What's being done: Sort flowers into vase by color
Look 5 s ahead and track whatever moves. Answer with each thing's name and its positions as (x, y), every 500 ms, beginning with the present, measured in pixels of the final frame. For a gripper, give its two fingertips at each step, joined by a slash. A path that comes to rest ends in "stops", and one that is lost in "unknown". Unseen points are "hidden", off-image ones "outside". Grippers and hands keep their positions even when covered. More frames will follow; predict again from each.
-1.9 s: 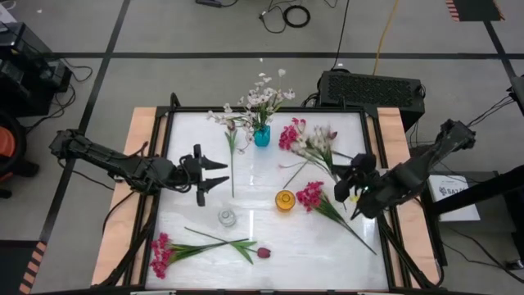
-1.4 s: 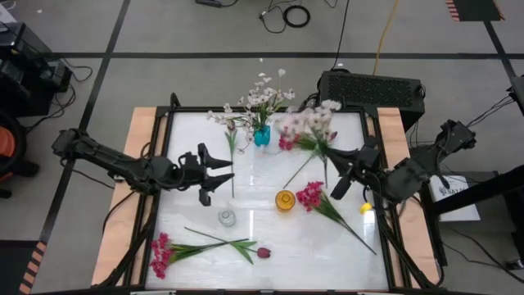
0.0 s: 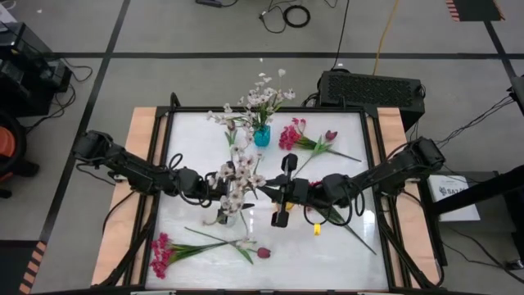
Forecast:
white blossom branch: (240, 188) (240, 188) (240, 188) (244, 186) (250, 183) (254, 176) (267, 160) (295, 133) (302, 117) (291, 111) (288, 112)
robot's left gripper: (256, 186)/(254, 206) (255, 194)/(253, 207) (254, 199)/(254, 200) (249, 197)/(249, 199) (250, 194)/(249, 196) (250, 194)/(249, 195) (247, 179)/(248, 190) (228, 171)/(231, 187) (221, 162)/(226, 178) stops
robot's right gripper: (253, 182)/(253, 182) (249, 181)/(249, 181) (248, 180)/(248, 180) (250, 193)/(252, 178) (243, 193)/(245, 174) (244, 183)/(244, 179) (249, 169)/(249, 169) (282, 133)/(282, 132) (285, 123)/(285, 123) (279, 117)/(279, 117) (277, 117)/(277, 117)

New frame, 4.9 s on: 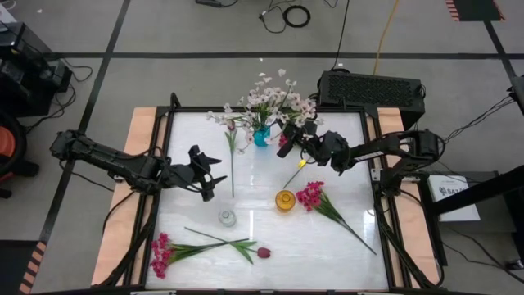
white blossom branch: (288, 112) (285, 112) (283, 112) (281, 113) (279, 113) (280, 114) (283, 115) (285, 116) (282, 119) (279, 123) (276, 127)
robot's right gripper: (277, 117)/(278, 117) (278, 116)/(278, 116) (276, 117)/(276, 117) (276, 117)/(276, 117) (275, 119)/(275, 119) (274, 120)/(274, 120) (272, 125)/(275, 121) (276, 126)/(281, 120) (278, 134)/(284, 127) (286, 139)/(293, 128) (313, 129)/(321, 121)

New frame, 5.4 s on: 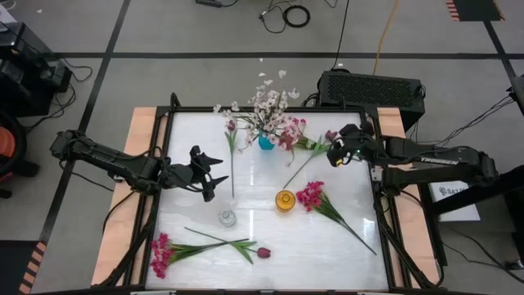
robot's right gripper: (330, 140)/(338, 133) (330, 150)/(338, 144) (327, 153)/(334, 147) (325, 159)/(331, 153) (325, 160)/(332, 154) (322, 156)/(327, 152) (323, 149)/(327, 147) (316, 150)/(322, 148) (315, 146)/(322, 143) (318, 148)/(325, 146) (306, 146)/(313, 144)

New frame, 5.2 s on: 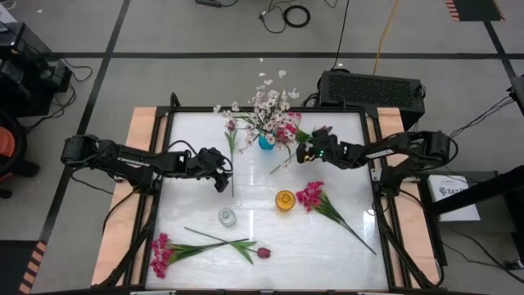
dark purple tulip: (305, 147) (305, 147) (305, 147) (305, 147) (305, 149) (307, 148) (310, 146) (314, 141) (315, 152) (308, 183) (305, 185)
pink flower bunch: (300, 136) (300, 136) (300, 136) (300, 135) (313, 132) (316, 125) (314, 116) (310, 106) (301, 111) (295, 119) (283, 135)
robot's left gripper: (225, 163)/(232, 174) (225, 163)/(232, 174) (226, 163)/(233, 174) (226, 163)/(233, 174) (226, 163)/(233, 174) (226, 163)/(233, 174) (227, 162)/(234, 173) (227, 162)/(234, 173) (229, 162)/(236, 173) (230, 162)/(236, 173) (246, 172)/(248, 186)
robot's right gripper: (300, 143)/(307, 140) (320, 146)/(327, 141) (326, 144)/(332, 139) (327, 148)/(332, 143) (331, 149)/(331, 149) (332, 149)/(332, 149) (330, 144)/(330, 144) (332, 137)/(332, 137) (329, 134)/(329, 134) (325, 144)/(325, 144) (320, 161)/(320, 161)

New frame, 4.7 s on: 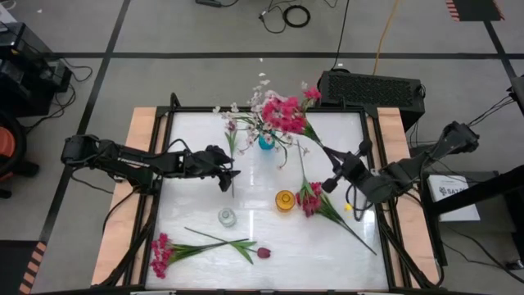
pink flower bunch: (292, 122) (278, 143) (267, 165) (264, 169) (262, 169) (273, 171) (297, 176) (298, 175) (298, 167) (298, 156) (288, 149)
robot's left gripper: (234, 161)/(240, 172) (252, 178)/(251, 195) (257, 183)/(256, 202) (273, 189)/(273, 208) (277, 193)/(277, 204) (272, 195)/(272, 197) (266, 194)/(266, 195) (272, 194)/(272, 195) (272, 194)/(272, 195) (265, 187)/(265, 203) (254, 178)/(256, 197)
robot's right gripper: (324, 149)/(324, 149) (305, 172)/(305, 172) (277, 189)/(277, 189) (270, 187)/(270, 187) (270, 187)/(270, 187) (270, 187)/(270, 185) (276, 196)/(277, 179) (276, 190)/(277, 176) (276, 183)/(276, 182) (280, 177)/(280, 177) (285, 176)/(285, 176)

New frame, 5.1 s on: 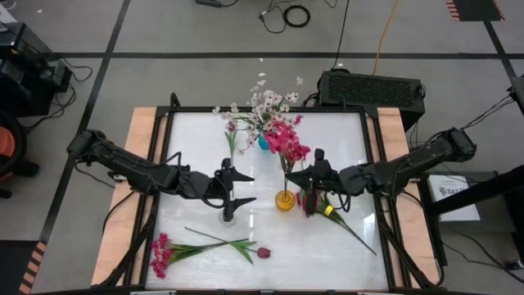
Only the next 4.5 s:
pink flower bunch: (286, 148) (279, 148) (275, 152) (265, 159) (257, 164) (254, 165) (257, 166) (259, 169) (262, 170) (264, 172)
robot's left gripper: (254, 179)/(256, 198) (254, 179)/(256, 198) (254, 179)/(255, 198) (254, 179)/(255, 198) (253, 179)/(255, 198) (256, 175)/(259, 194) (263, 175)/(266, 193) (264, 177)/(266, 189) (267, 177)/(268, 186) (269, 180)/(270, 188)
robot's right gripper: (285, 176)/(285, 176) (282, 174)/(282, 174) (280, 176)/(280, 176) (278, 180)/(279, 179) (278, 186)/(280, 181) (277, 192)/(279, 185) (275, 185)/(277, 180) (273, 185)/(275, 179) (275, 181)/(275, 181) (277, 184)/(277, 184)

